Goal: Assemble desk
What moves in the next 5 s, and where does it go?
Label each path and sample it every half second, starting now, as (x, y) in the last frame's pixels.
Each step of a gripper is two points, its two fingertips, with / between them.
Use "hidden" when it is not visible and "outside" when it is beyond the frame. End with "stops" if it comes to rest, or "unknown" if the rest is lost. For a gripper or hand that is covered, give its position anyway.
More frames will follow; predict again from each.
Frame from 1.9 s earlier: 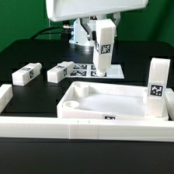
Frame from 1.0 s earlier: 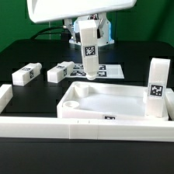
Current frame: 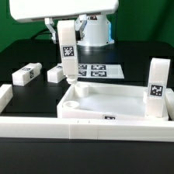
white desk leg with tags: (69, 51) (69, 56) (68, 59) (66, 65) (66, 70) (69, 73) (70, 75) (69, 78) (66, 77) (64, 76) (64, 76)
white desk top with attached leg: (114, 102) (114, 102) (114, 102) (114, 102) (114, 102) (114, 102) (113, 102) (111, 101) (106, 102) (104, 102) (104, 102)
gripper: (61, 42)/(75, 41) (58, 47)/(74, 46) (59, 49)/(75, 48) (58, 56)/(74, 56) (56, 60)/(72, 59) (60, 62)/(75, 62) (61, 65)/(77, 64) (61, 68)/(76, 67) (55, 67)/(71, 68) (45, 65)/(80, 66) (47, 47)/(83, 47)

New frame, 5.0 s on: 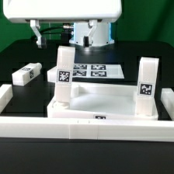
white desk leg with tags: (64, 76) (64, 76) (64, 76) (64, 76) (64, 76) (64, 76) (64, 76) (65, 76) (66, 77) (71, 77) (73, 77)
white desk top with attached leg: (104, 102) (104, 102) (104, 102) (104, 102) (104, 102) (104, 102) (106, 102) (108, 101) (110, 102) (116, 102) (118, 102)
gripper: (47, 47)/(83, 47) (53, 60)/(88, 58) (50, 56)/(83, 52) (44, 55)/(79, 53) (44, 54)/(79, 53) (47, 56)/(83, 55) (56, 56)/(72, 56) (57, 56)/(73, 56) (57, 57)/(70, 57) (66, 57)/(75, 58) (65, 56)/(82, 59)

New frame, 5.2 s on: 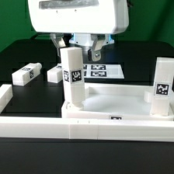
white desk leg with tags: (73, 77) (74, 77) (71, 77) (71, 77) (71, 77) (73, 77) (74, 77) (75, 78) stops
gripper: (66, 56)/(90, 59) (62, 58)/(94, 58) (56, 60)/(91, 58) (52, 61)/(85, 58) (62, 61)/(77, 59) (63, 61)/(78, 60) (66, 61)/(80, 61) (67, 61)/(78, 62) (68, 61)/(80, 62) (62, 62)/(91, 61) (57, 64)/(91, 62)

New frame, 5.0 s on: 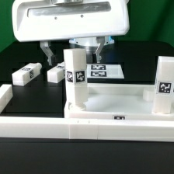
white desk leg with tags: (76, 78) (76, 78) (76, 78) (73, 78) (76, 78) (78, 79) (78, 80) (78, 81) (79, 82) stops
white desk top with attached leg: (120, 102) (120, 102) (120, 102) (116, 102) (120, 102) stops
gripper: (57, 64)/(91, 62) (57, 65)/(91, 63) (57, 65)/(88, 63) (66, 65)/(80, 63) (68, 64)/(83, 64) (69, 65)/(83, 65) (71, 66)/(81, 67) (73, 66)/(78, 68) (66, 67)/(89, 69) (60, 68)/(92, 68) (61, 69)/(97, 67)

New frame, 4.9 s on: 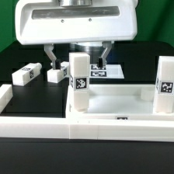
gripper: (60, 68)/(96, 67) (65, 69)/(92, 67) (71, 69)/(87, 68) (70, 68)/(85, 69) (71, 68)/(81, 69) (68, 67)/(92, 70) (66, 68)/(102, 68) (64, 68)/(101, 66) (64, 68)/(92, 65) (71, 68)/(86, 66) (70, 68)/(86, 67)

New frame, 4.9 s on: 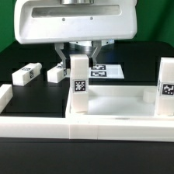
gripper: (70, 68)/(86, 67) (69, 67)/(84, 68) (70, 67)/(81, 69) (61, 67)/(94, 69) (60, 69)/(97, 69) (61, 71)/(95, 69) (63, 71)/(89, 69) (69, 71)/(84, 70) (68, 71)/(84, 71) (71, 71)/(83, 72) (67, 70)/(87, 73)

